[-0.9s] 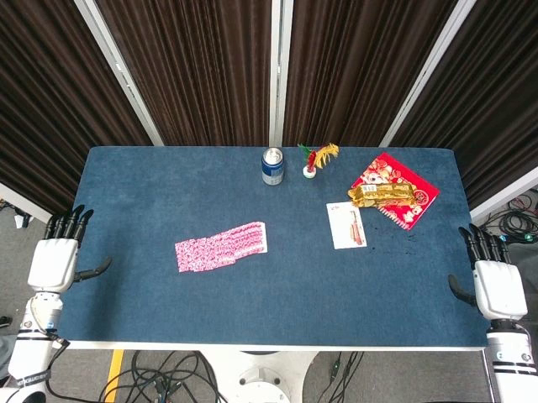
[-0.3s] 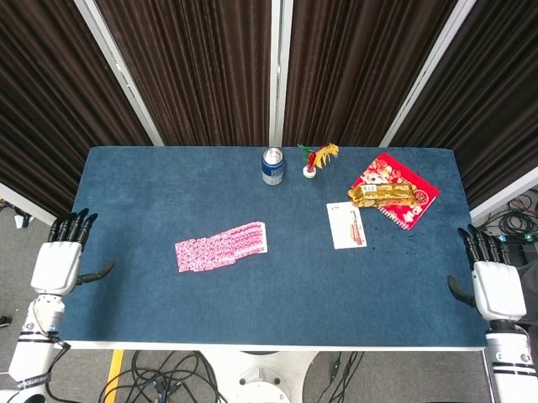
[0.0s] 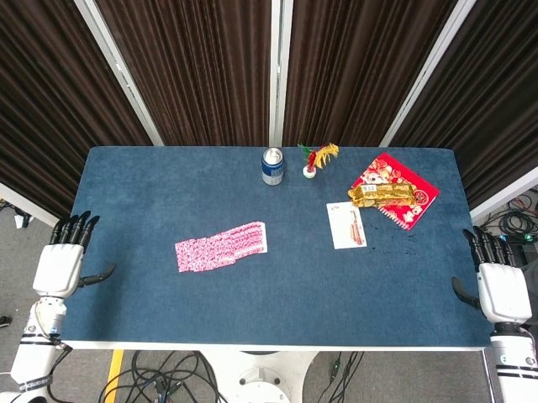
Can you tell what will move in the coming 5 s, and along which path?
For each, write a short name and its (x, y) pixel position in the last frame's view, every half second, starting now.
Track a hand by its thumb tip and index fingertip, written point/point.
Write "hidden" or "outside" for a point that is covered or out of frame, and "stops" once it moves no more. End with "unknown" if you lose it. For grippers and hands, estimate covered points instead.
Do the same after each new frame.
pink patterned playing card: (187, 256) (187, 256) (187, 256) (187, 256) (187, 256) (187, 256) (187, 255) (168, 265) (160, 273) hidden (159, 275)
left hand: (114, 265)/(98, 217) (103, 263)/(100, 219) (122, 276)/(134, 243) (157, 290)/(173, 262) (168, 284)/(183, 257) (169, 275)/(183, 247) (171, 276)/(186, 249) (153, 287)/(169, 260) (144, 293)/(160, 266) (165, 281)/(181, 252) (185, 274)/(202, 250)
right hand: (454, 278)/(464, 230) (453, 277)/(463, 229) (453, 277)/(463, 229) (460, 273)/(472, 224) (466, 273)/(478, 224) stops

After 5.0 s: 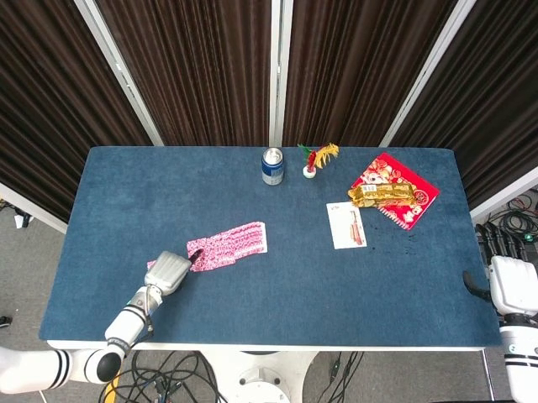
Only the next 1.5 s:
pink patterned playing card: (198, 254) (194, 254) (177, 240) (161, 232)
left hand: (185, 274)/(202, 250) (182, 274)/(198, 250) (166, 265)/(181, 240) (150, 254)/(162, 228)

